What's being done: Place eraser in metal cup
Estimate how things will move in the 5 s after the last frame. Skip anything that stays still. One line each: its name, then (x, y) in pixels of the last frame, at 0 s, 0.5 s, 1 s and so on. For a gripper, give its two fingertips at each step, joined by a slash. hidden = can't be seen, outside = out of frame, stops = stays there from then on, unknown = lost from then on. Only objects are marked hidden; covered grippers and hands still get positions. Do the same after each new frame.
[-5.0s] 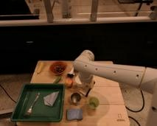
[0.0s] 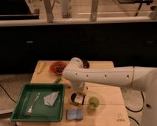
wooden eraser with black felt: (80, 97) (80, 97) (80, 97) (80, 98) (80, 98) (79, 98) (78, 98) (77, 98) (76, 97) stops
robot's right gripper: (80, 95)/(79, 94) (80, 95)/(79, 95) (79, 96)/(78, 95) (79, 96)/(78, 96) (79, 96)/(78, 96) (79, 96)/(78, 96) (78, 96)/(77, 96) (77, 96)/(76, 96) (80, 97)/(71, 96) (85, 97)/(67, 94) (85, 96)/(66, 94)

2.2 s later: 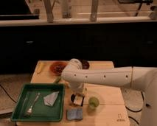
wooden eraser with black felt: (79, 98) (79, 98) (78, 98) (77, 97) (76, 97) stops
robot's right gripper: (79, 96)/(78, 96) (79, 96)/(78, 96) (77, 96)/(76, 96) (77, 96)/(75, 96) (82, 97)/(69, 95) (85, 97)/(67, 94) (84, 96)/(66, 94) (84, 96)/(66, 93) stops

